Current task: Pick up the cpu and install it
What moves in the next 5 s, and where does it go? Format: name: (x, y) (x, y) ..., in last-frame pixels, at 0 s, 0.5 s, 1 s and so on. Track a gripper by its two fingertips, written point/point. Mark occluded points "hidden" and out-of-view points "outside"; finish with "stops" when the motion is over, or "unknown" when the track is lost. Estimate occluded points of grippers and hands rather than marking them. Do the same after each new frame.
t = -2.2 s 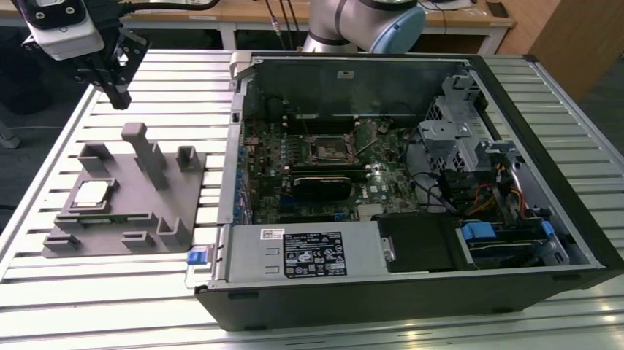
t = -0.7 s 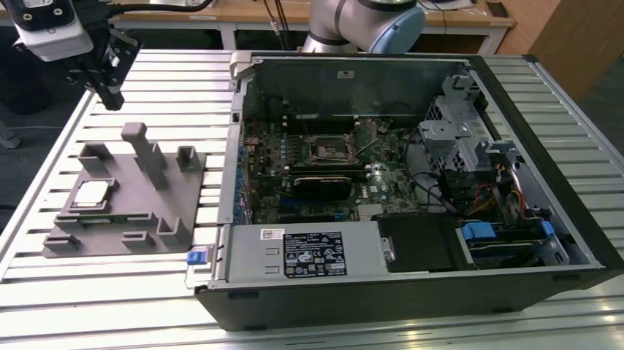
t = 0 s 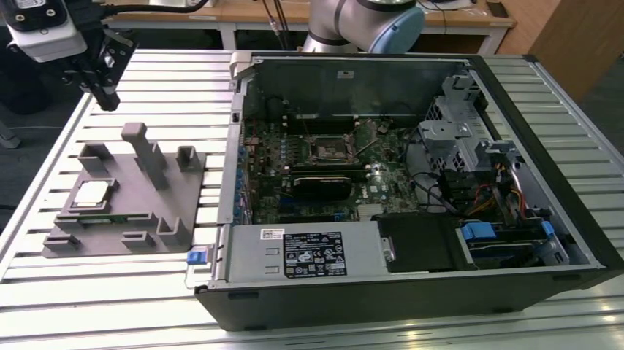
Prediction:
gripper: (119, 116)/(118, 116) (117, 116)/(116, 116) (115, 116)/(114, 116) (113, 117)/(112, 117) (111, 117)/(110, 117) (109, 118)/(108, 118) (107, 118)/(105, 118) (103, 118)/(101, 118) (93, 119)/(92, 119) (84, 121)/(83, 121) (74, 124)/(73, 124)

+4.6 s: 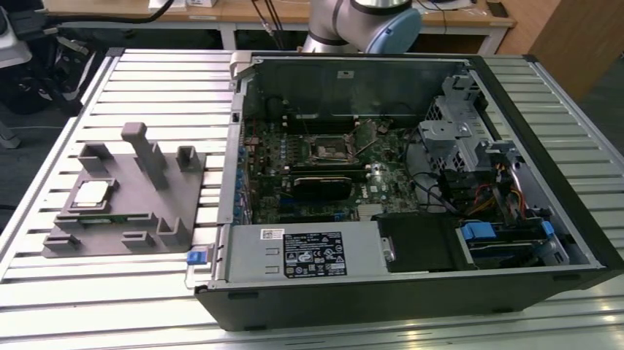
gripper: (83, 122)/(81, 122) (71, 125)/(70, 125) (59, 125)/(58, 125) (51, 126)/(50, 126) (48, 127)/(46, 127) (47, 127)/(46, 127) (48, 129)/(47, 129) (51, 136)/(49, 136) (59, 142)/(48, 141) (69, 147)/(40, 146) (77, 150)/(36, 150)

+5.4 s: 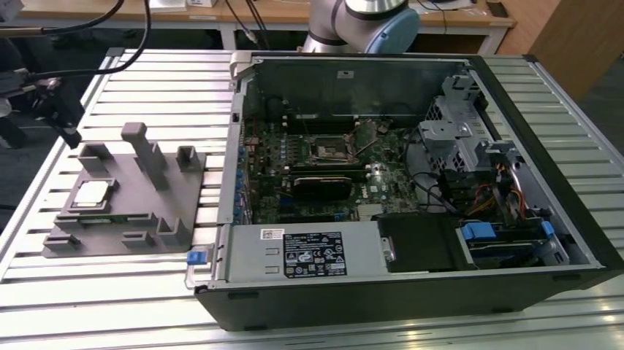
gripper: (83, 152)/(34, 152) (86, 157)/(38, 156) (89, 160)/(42, 160) (91, 163)/(45, 163) (94, 166)/(48, 166) (95, 168)/(50, 168) (96, 169)/(51, 169) (97, 171)/(52, 171) (98, 172)/(53, 172) (99, 173)/(54, 173) (102, 176)/(57, 176)

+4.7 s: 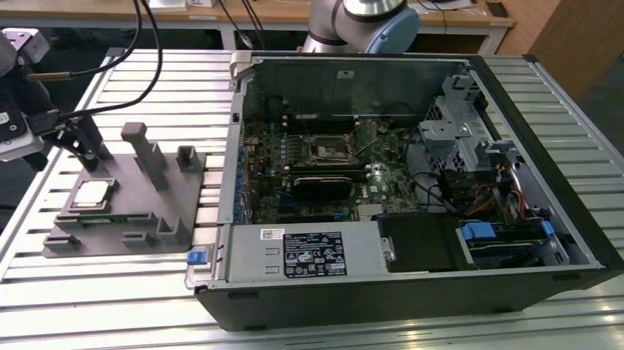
gripper: (100, 174)/(55, 174) (103, 177)/(59, 178) (105, 180)/(62, 180) (108, 182)/(65, 182) (111, 185)/(69, 184) (112, 186)/(71, 186) (113, 189)/(72, 189) (114, 191)/(74, 192) (116, 194)/(76, 194) (117, 196)/(78, 196) (116, 197)/(81, 197)

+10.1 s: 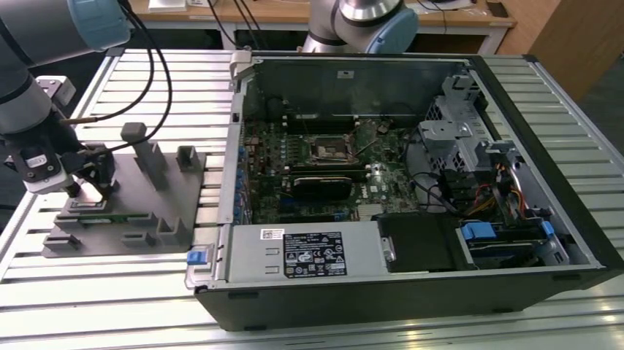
silver square CPU: (91, 192) (89, 189) (86, 187) (84, 186) (83, 185) (81, 183) (79, 181) stops
gripper: (112, 198)/(87, 198) (111, 196)/(84, 196) (108, 193)/(82, 193) (107, 192)/(81, 192) (107, 191)/(80, 191) (105, 189)/(78, 189) (104, 188)/(77, 188) stops

